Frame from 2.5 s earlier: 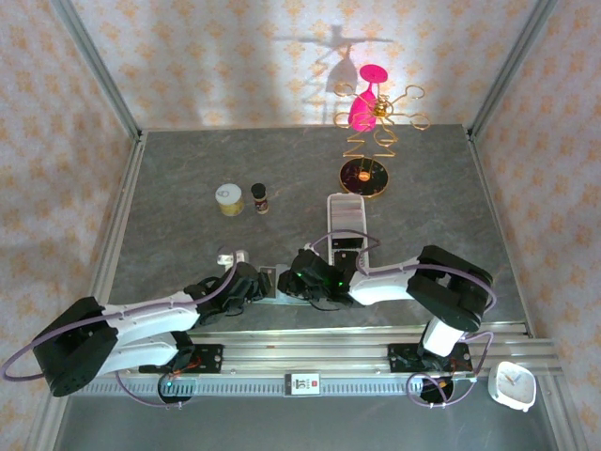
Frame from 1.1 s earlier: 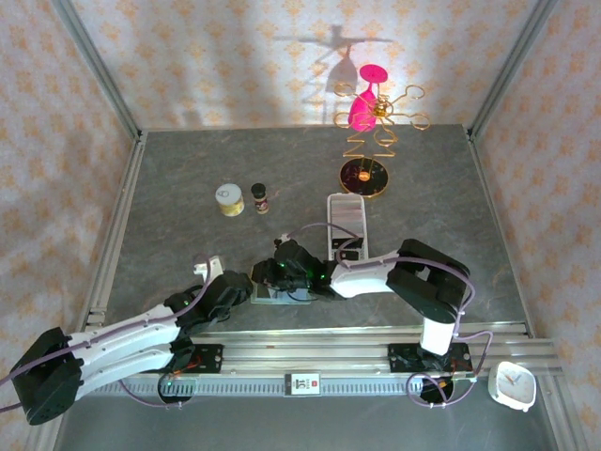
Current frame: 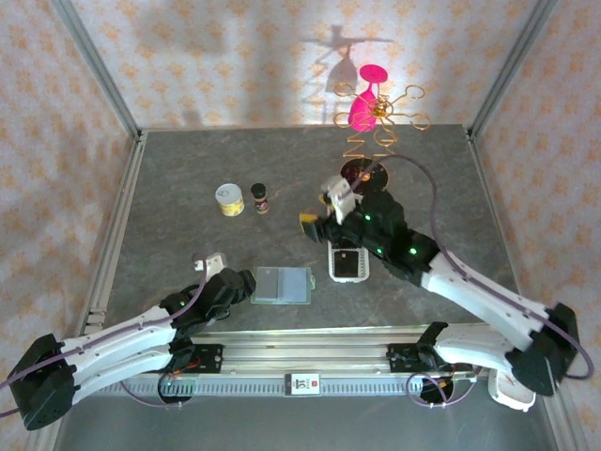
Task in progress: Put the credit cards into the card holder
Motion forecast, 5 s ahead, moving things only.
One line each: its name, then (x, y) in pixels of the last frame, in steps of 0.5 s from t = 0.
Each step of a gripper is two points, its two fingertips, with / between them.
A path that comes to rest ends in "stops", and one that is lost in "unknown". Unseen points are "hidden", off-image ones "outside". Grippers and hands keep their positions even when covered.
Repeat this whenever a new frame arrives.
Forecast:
robot's left gripper: (233, 283)/(249, 276) (236, 282)/(258, 274) (235, 279)/(260, 271) (236, 281)/(260, 273) (237, 287)/(261, 280) stops
robot's right gripper: (302, 216)/(319, 198) (356, 242)/(362, 212) (356, 244)/(357, 218) (350, 251)/(350, 226) (348, 241)/(347, 227) (349, 238)/(349, 228) (351, 236)/(351, 231) (345, 253)/(345, 249) (350, 253)/(351, 234) (343, 239)/(342, 228) (344, 234)/(344, 232)

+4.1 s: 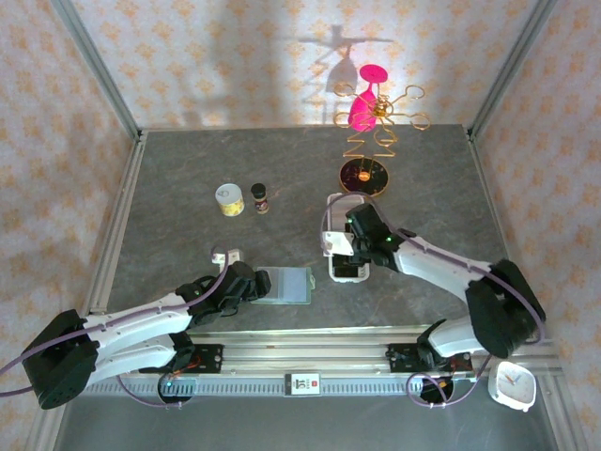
white credit card: hidden hidden hidden hidden hidden (311, 246) (297, 273) (288, 277) (285, 278) stops
robot's left gripper: (241, 283)/(264, 278) (242, 283)/(264, 277) (243, 284)/(264, 278) (242, 284)/(265, 278) (241, 281)/(266, 276) (246, 285)/(270, 282) (249, 284)/(267, 283) (251, 284)/(266, 283) stops
robot's right gripper: (347, 251)/(348, 233) (343, 237)/(342, 229) (344, 234)/(344, 233) (347, 241)/(347, 240) (340, 232)/(340, 232) (312, 246)/(312, 246) (300, 268)/(300, 268) (291, 271)/(291, 271) (290, 273)/(290, 273) stops

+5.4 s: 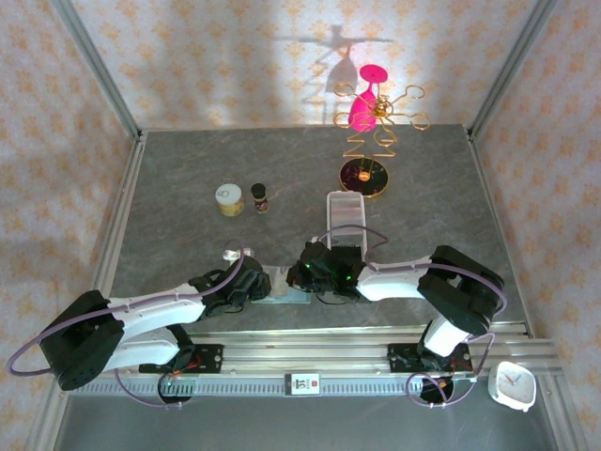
white credit card: (280, 282) (277, 282) (271, 284) (268, 285) (266, 285) (268, 286) (270, 286) (270, 286) (267, 286) (266, 287) hidden
robot's left gripper: (254, 284)/(266, 282) (253, 284)/(267, 281) (252, 285)/(265, 281) (248, 285)/(262, 280) (250, 287)/(260, 283) (254, 290)/(256, 288) stops
robot's right gripper: (288, 277)/(289, 278) (283, 280)/(283, 280) (276, 280)/(276, 280) (273, 281)/(273, 281) (273, 280)/(273, 281) (272, 281)/(275, 282) (277, 275)/(289, 278) (304, 272)/(319, 273) (311, 273)/(325, 273) (313, 273)/(326, 273) (322, 277)/(322, 277)

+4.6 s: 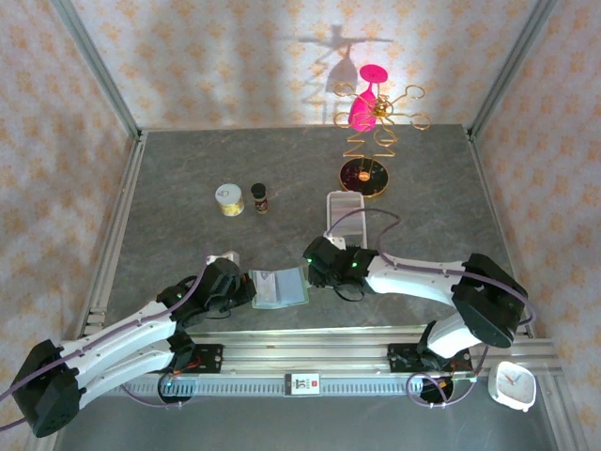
green card holder: (279, 288) (285, 287) stops
robot's left gripper: (253, 287)/(254, 287) (254, 287)/(254, 287) (271, 286)/(277, 284) (292, 285)/(297, 284) (285, 280)/(285, 280) (274, 286)/(274, 286) (280, 286)/(280, 286) stops
robot's right gripper: (315, 273)/(326, 274) (320, 277)/(320, 277) (313, 280)/(313, 280) (316, 282)/(316, 282) (314, 282)/(314, 282) (312, 281)/(312, 281) (308, 280)/(309, 280) (299, 279)/(299, 279) (294, 281)/(295, 281) stops

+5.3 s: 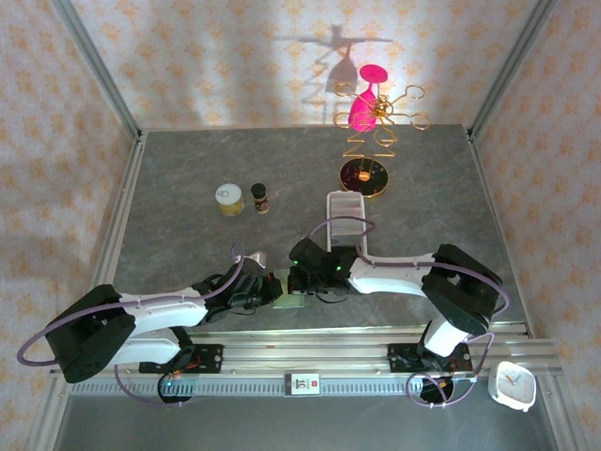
robot's left gripper: (282, 288)/(282, 288) (282, 288)/(282, 288) (282, 288)/(282, 288) (281, 288)/(281, 288) (279, 289)/(279, 289) (267, 281)/(267, 281) (222, 253)/(241, 242) (182, 225)/(214, 207) (150, 226)/(182, 204) (138, 232)/(168, 209) (147, 222)/(177, 204)
robot's right gripper: (291, 285)/(292, 285) (291, 283)/(291, 283) (291, 283)/(291, 283) (290, 283)/(290, 283) (291, 286)/(291, 286) (290, 286)/(290, 286) (273, 263)/(286, 264) (333, 215)/(357, 215) (395, 201)/(433, 207) (410, 212)/(445, 220) (404, 215)/(438, 220)

